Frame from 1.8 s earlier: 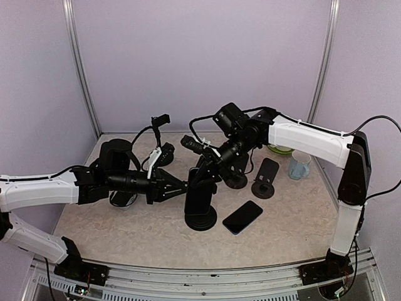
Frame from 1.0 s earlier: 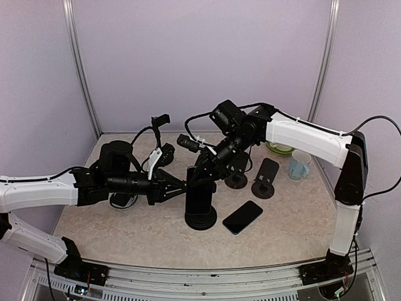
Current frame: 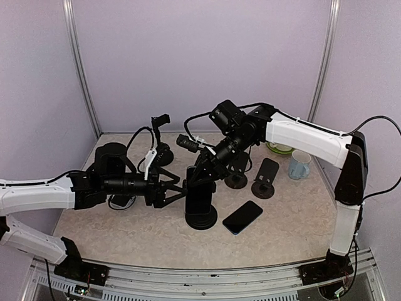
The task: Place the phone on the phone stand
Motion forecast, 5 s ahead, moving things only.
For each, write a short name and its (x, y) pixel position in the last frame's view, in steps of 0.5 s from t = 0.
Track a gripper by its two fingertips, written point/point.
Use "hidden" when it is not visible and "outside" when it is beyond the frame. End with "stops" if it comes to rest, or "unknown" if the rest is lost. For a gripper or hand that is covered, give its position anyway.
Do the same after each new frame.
robot's left gripper: (179, 180)/(186, 192) (180, 172)/(184, 187) (185, 183)/(189, 193) (187, 185)/(188, 188) (186, 184)/(188, 188) (182, 180)/(185, 193) (180, 178)/(183, 188) (184, 183)/(186, 188) (185, 183)/(185, 186) (181, 183)/(182, 185) (179, 183)/(180, 186)

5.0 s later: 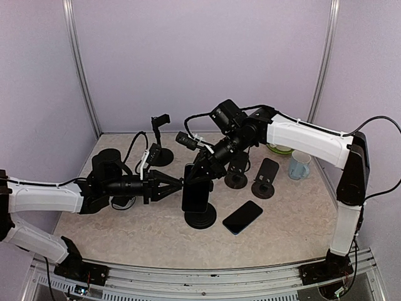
black phone: (196, 188) (198, 187) (197, 187) (197, 186) (198, 181) (198, 179) (199, 177) (199, 176) (199, 177) stops
robot's left gripper: (179, 183)/(180, 185) (182, 184)/(184, 187) (179, 179)/(182, 192) (173, 174)/(178, 188) (177, 173)/(184, 182) (184, 173)/(189, 178) (187, 175)/(188, 176) (186, 175)/(188, 176) (186, 176)/(189, 179) (187, 175)/(190, 178) (189, 173)/(190, 175)
robot's right gripper: (190, 182)/(190, 181) (191, 182)/(191, 181) (191, 181)/(191, 180) (191, 182)/(191, 178) (192, 181)/(193, 174) (192, 179)/(193, 171) (192, 178)/(194, 169) (192, 178)/(194, 169) (194, 179)/(194, 170) stops

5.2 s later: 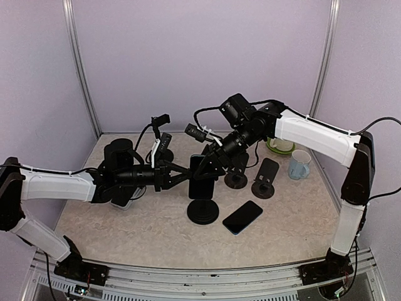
robot's right gripper: (196, 177)/(197, 170) (196, 177)/(197, 169) (196, 176)/(197, 169) (206, 168)/(208, 160) (204, 175)/(204, 169) (201, 176)/(201, 175) (200, 176)/(201, 173) (201, 177)/(203, 162) (212, 187)/(216, 173) (215, 181)/(217, 173) (213, 182)/(213, 175)

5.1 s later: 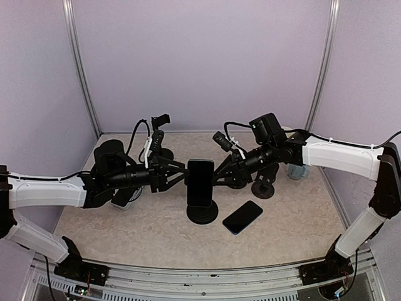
black phone: (200, 183) (198, 183) (197, 171) (201, 147) (212, 129) (228, 119) (235, 120) (235, 123) stops
black clamp phone stand with round base: (202, 198) (201, 197) (201, 187) (204, 164) (214, 145) (229, 135) (234, 135) (234, 138) stops
robot's left gripper: (184, 166)/(188, 172) (178, 168)/(183, 175) (165, 171)/(170, 178) (153, 178)/(157, 184) (155, 182)/(160, 190) (161, 185)/(170, 195) (164, 184)/(174, 195) (165, 184)/(175, 196) (162, 180)/(174, 190) (150, 166)/(162, 171) (148, 166)/(162, 169)
robot's right gripper: (213, 183)/(213, 177) (212, 182)/(212, 179) (208, 167)/(208, 165) (212, 142)/(213, 140) (220, 123)/(221, 122) (241, 117)/(241, 116) (245, 120)/(245, 119) (245, 122)/(245, 120) (246, 120)/(248, 117) (255, 117)/(263, 113) (264, 125)/(278, 122)

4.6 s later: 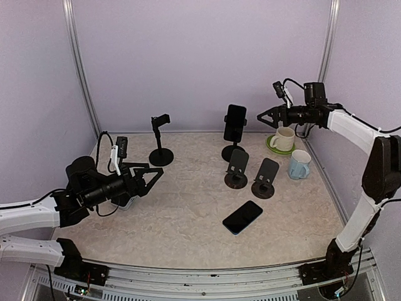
blue-edged phone: (242, 217) (242, 217) (242, 217) (242, 217) (242, 217) (242, 217) (242, 217) (243, 217) (243, 217) (237, 218) (224, 219)
robot's left gripper: (148, 165)/(162, 170) (147, 166)/(162, 169) (163, 185)/(179, 191) (197, 196)/(217, 204) (219, 201)/(239, 212) (228, 208)/(247, 223) (232, 212)/(248, 228) (234, 215)/(247, 229) (230, 216)/(246, 230) (230, 218)/(245, 230) (216, 220)/(230, 232)
robot's right gripper: (259, 117)/(268, 114) (262, 130)/(276, 126) (258, 144)/(274, 140) (265, 146)/(284, 147) (265, 147)/(283, 149) (265, 146)/(284, 149) (265, 147)/(283, 149) stops

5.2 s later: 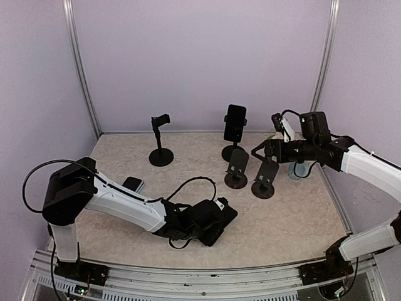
blue-edged phone: (219, 220) (214, 215) (211, 209) (211, 202) (201, 212) (197, 206) (197, 205) (196, 205) (206, 208) (219, 213) (222, 213)
robot's left gripper: (205, 221)/(220, 233) (197, 219)/(212, 231) (196, 213)/(213, 224) (194, 208)/(212, 219) (194, 200)/(212, 209) (178, 185)/(204, 196) (173, 189)/(196, 195) (176, 195)/(197, 198) (182, 205)/(204, 209) (202, 222)/(223, 232) (209, 197)/(228, 216)
robot's right gripper: (252, 152)/(269, 152) (233, 170)/(248, 165) (222, 183)/(237, 178) (219, 180)/(234, 179) (211, 184)/(225, 184) (213, 185)/(229, 183) (215, 191)/(232, 189) (218, 189)/(235, 186) (221, 179)/(239, 174) (225, 173)/(244, 167) (229, 171)/(248, 163)

